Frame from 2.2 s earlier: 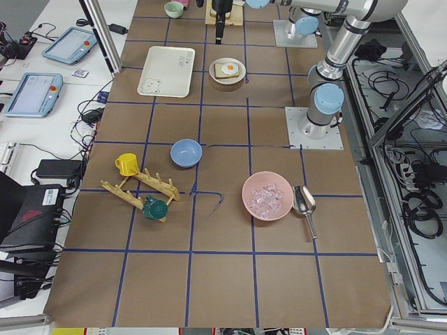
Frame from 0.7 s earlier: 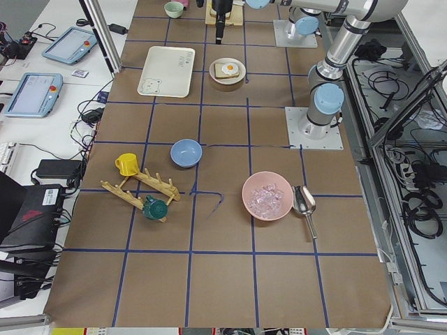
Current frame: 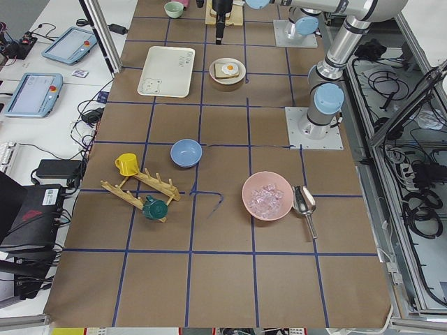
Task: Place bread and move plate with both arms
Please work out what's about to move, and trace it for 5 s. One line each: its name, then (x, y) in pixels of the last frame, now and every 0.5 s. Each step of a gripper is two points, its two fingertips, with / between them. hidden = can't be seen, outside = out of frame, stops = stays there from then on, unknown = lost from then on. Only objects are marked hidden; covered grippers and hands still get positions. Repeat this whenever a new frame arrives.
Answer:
robot's right gripper: outside outside outside outside outside (213, 4)/outside (212, 12)/(215, 5) (212, 15)/(215, 8) (213, 17)/(216, 11) (213, 19)/(216, 13) (214, 17)/(215, 15)

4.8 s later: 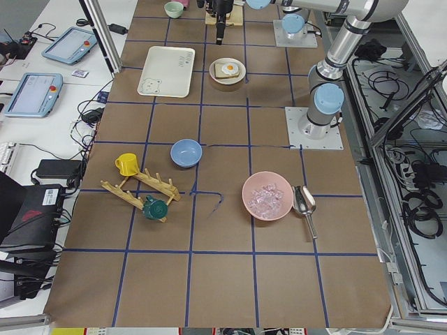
plain bread slice: (221, 13) (221, 13) hidden hidden hidden hidden (233, 53) (231, 59) (228, 65) stops
robot's right gripper: (214, 18)/(215, 15) (214, 15)/(214, 15) (214, 9)/(215, 8) (211, 3)/(212, 3) (214, 21)/(215, 21) (224, 41)/(224, 40) (228, 51)/(229, 50) (226, 56)/(226, 55) (224, 59)/(225, 58) (214, 57)/(221, 51) (208, 40)/(213, 30)

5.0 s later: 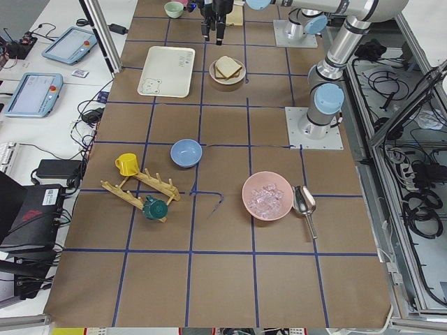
robot's left gripper: (219, 46)/(219, 33) (219, 46)/(219, 33) (219, 46)/(219, 33) (219, 46)/(220, 33) (219, 46)/(220, 33) (219, 46)/(220, 33) (219, 47)/(219, 34) (221, 59)/(222, 46) (222, 75)/(222, 62) (222, 85)/(223, 72) (226, 89)/(228, 76)
robot's right gripper: (208, 40)/(213, 31) (212, 23)/(213, 13) (213, 3)/outside outside outside outside stops

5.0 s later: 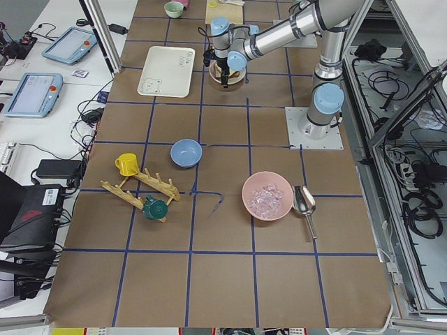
plain bread slice: (228, 66) (228, 66) (228, 66) (227, 66) (224, 64) (210, 62) (194, 62) (176, 63) (163, 64) stops
round cream plate: (228, 71) (228, 71) (228, 71) (227, 71) (224, 69) (210, 66) (194, 66) (177, 68) (165, 68) stops
bread slice with fried egg: (227, 70) (227, 70) (227, 70) (227, 70) (224, 69) (210, 66) (194, 66) (177, 68) (164, 68) stops
robot's left gripper: (226, 88)/(228, 76) (229, 93)/(231, 81) (229, 92)/(230, 84) (229, 88)/(229, 85) (225, 85)/(225, 84) (214, 81)/(214, 81) (190, 74)/(190, 73) (174, 77)/(174, 76) (168, 81)/(168, 81) (168, 83)/(167, 77) (183, 71)/(181, 55)

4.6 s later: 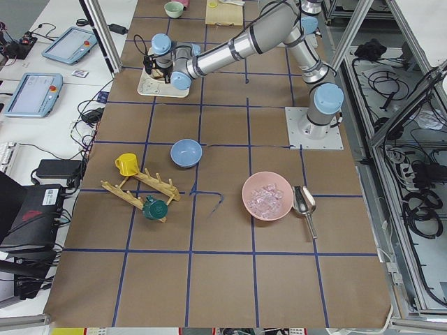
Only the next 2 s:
robot's left gripper: (169, 83)/(168, 75) (186, 69)/(184, 53) (212, 57)/(211, 41) (216, 49)/(217, 35) (215, 47)/(216, 33)

